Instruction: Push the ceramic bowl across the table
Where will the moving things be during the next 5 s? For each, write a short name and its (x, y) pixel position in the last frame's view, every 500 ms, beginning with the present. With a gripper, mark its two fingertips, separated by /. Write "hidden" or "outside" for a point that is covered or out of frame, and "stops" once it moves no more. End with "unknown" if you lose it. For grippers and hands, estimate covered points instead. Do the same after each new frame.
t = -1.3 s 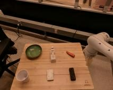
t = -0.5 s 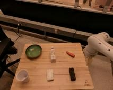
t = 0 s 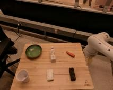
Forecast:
robot's right gripper: (88, 65)/(84, 52) (88, 65)/(84, 52) (87, 65)/(84, 52) (87, 65)/(83, 52) (86, 65)/(83, 52) (86, 64)/(82, 51) (77, 62)/(72, 49) (68, 61)/(63, 49) (70, 61)/(65, 49) (67, 61)/(62, 49) (68, 61)/(62, 49)

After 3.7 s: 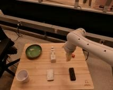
robot's right gripper: (68, 61)/(63, 49) (68, 61)/(63, 49) (68, 61)/(63, 49) (66, 61)/(60, 49) (68, 61)/(62, 49) (64, 61)/(58, 49) (65, 61)/(59, 49) (63, 61)/(57, 49) (63, 60)/(56, 49) (62, 60)/(56, 49) (60, 60)/(53, 49)

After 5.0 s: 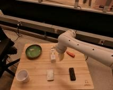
robot's right gripper: (60, 60)/(53, 49) (61, 60)/(54, 50) (58, 60)/(51, 50) (59, 60)/(52, 50) (58, 60)/(50, 50) (56, 60)/(49, 50) (57, 60)/(50, 50) (56, 60)/(48, 50) (55, 60)/(47, 51) stops

